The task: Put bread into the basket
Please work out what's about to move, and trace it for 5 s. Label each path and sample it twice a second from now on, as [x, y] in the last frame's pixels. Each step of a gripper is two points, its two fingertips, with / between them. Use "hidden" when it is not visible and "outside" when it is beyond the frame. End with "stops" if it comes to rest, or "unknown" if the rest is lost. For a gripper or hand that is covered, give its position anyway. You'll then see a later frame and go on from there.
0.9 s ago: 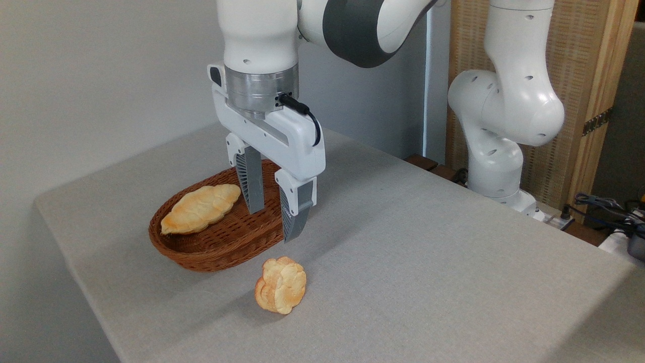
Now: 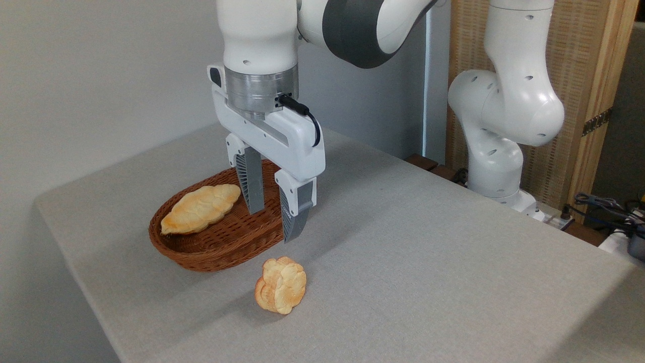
round golden bread roll: [281, 285] [281, 285] [281, 285] [281, 285] [281, 287] [266, 271] [243, 221] [238, 207] stops
white robot gripper with gray fingers: [256, 212]/[291, 240] [256, 240]/[291, 270] [262, 261]/[297, 291] [270, 274]/[304, 303] [274, 277]/[293, 296] [258, 260]/[278, 281] [235, 211]/[254, 231] [221, 191]/[245, 213] [214, 184]/[242, 208] [214, 186]/[243, 210] [215, 189]/[245, 213]

